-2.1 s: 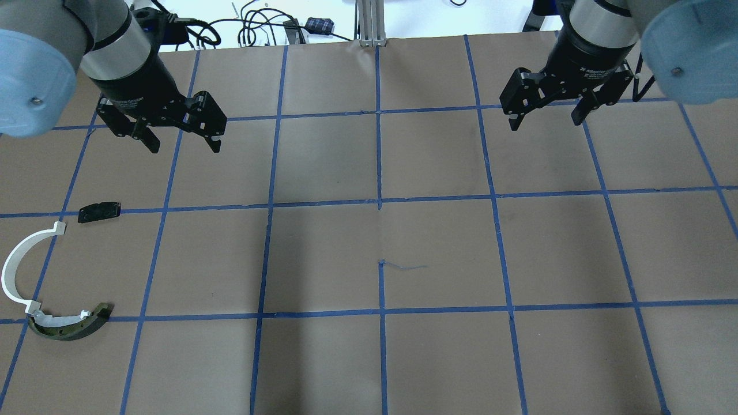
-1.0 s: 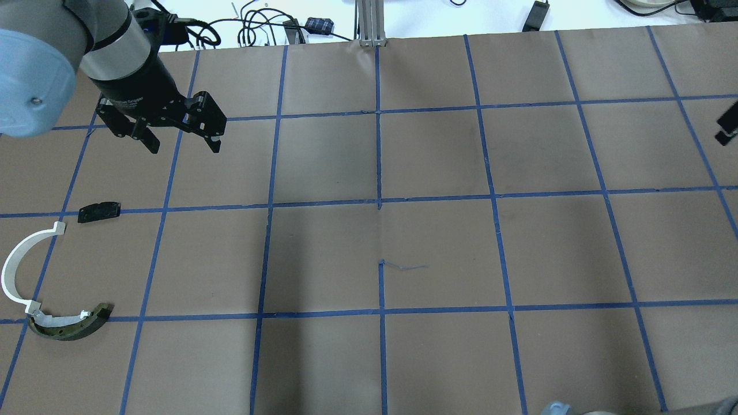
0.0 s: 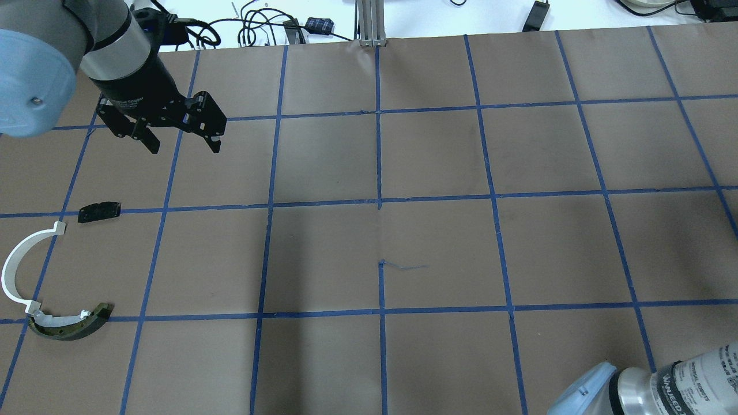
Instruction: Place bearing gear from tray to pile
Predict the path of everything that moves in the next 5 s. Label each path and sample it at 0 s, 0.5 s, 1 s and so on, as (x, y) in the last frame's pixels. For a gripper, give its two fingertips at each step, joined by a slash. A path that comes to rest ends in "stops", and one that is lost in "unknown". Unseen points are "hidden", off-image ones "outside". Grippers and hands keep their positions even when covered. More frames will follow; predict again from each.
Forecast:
small black bearing gear: hidden hidden hidden hidden hidden hidden (633, 181) hidden (356, 236) stops
robot's right gripper: outside outside outside outside outside outside (590, 182)/(602, 178) (412, 214)/(423, 212) (360, 237)/(372, 236) (391, 206)/(433, 200) (574, 169)/(619, 155)

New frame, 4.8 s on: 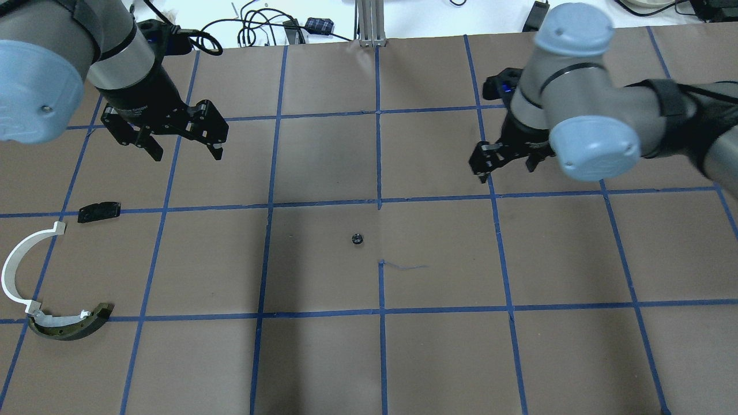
small black bearing gear: (357, 239) (357, 239) (357, 239) (357, 239) (357, 239) (357, 239) (357, 239) (356, 239) (355, 239) (295, 199) (193, 179)
robot's left gripper: (164, 157)/(219, 155) (202, 157)/(253, 157) (278, 183)/(322, 184) (321, 209)/(361, 208) (337, 224)/(377, 224) (344, 229)/(370, 230) (346, 233)/(367, 234) (346, 236)/(365, 236) (348, 236)/(358, 236) (299, 196)/(309, 197) (186, 169)/(197, 169)
robot's right gripper: (487, 178)/(532, 168) (702, 179)/outside outside outside outside outside outside outside outside (722, 196)/(733, 191) (594, 201)/(606, 197)

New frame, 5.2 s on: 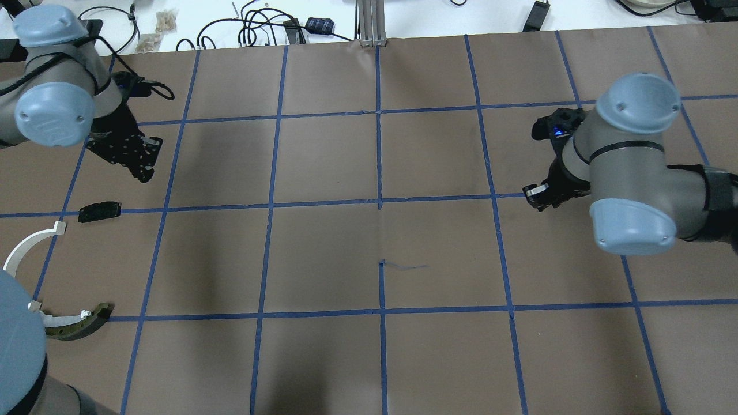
small black bearing gear: (144, 178) (75, 219) (72, 238) (78, 243) (79, 248) (82, 252) (82, 252) (82, 252) (82, 252) hidden hidden
robot's left gripper: (139, 176)/(150, 177) (68, 218)/(77, 218) (69, 237)/(78, 237) (75, 242)/(84, 242) (73, 248)/(83, 248) (61, 247)/(87, 246) (89, 195)/(129, 196) (200, 163)/(240, 165) (291, 190)/(332, 189) (321, 225)/(361, 221) (331, 236)/(367, 233)
robot's right gripper: (546, 205)/(558, 202) (462, 228)/(474, 226) (375, 248)/(386, 248) (355, 235)/(369, 235) (386, 202)/(427, 197) (476, 152)/(528, 145) (489, 121)/(548, 112) (502, 122)/(565, 110) (506, 118)/(570, 104) stops

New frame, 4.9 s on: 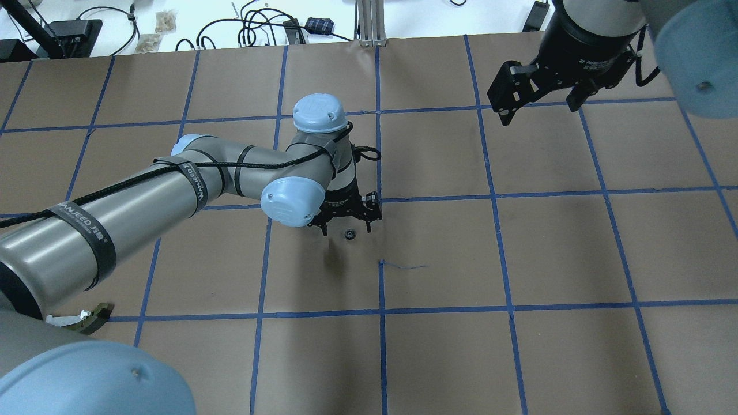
small black bearing gear: (349, 234) (349, 234) (340, 230) (262, 197) (137, 213) (89, 234) (90, 247) (91, 249) (92, 249) hidden (86, 271)
robot's left gripper: (331, 235)/(368, 232) (338, 237)/(362, 236) (336, 229)/(347, 228) (242, 193)/(253, 193) (120, 205)/(129, 205) (80, 238)/(89, 239) (85, 250)/(94, 251) (86, 251)/(95, 252) (79, 249)/(100, 250) (72, 247)/(104, 249) (77, 253)/(101, 254)

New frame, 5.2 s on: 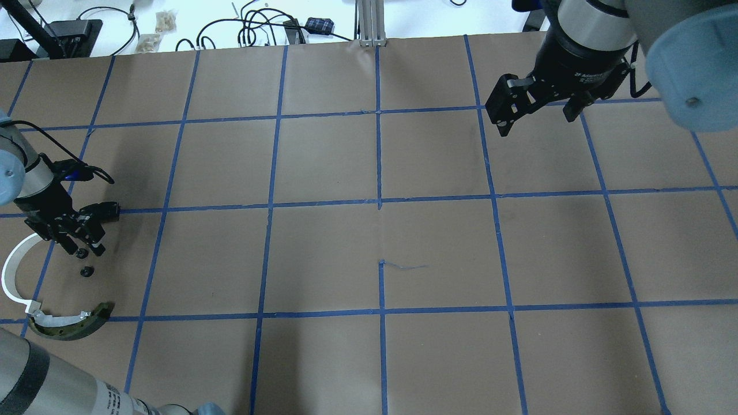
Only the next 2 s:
robot's left gripper: (78, 253)/(101, 254) (71, 226)/(109, 225) (110, 156)/(154, 155) (144, 125)/(195, 127) (166, 133)/(219, 136)

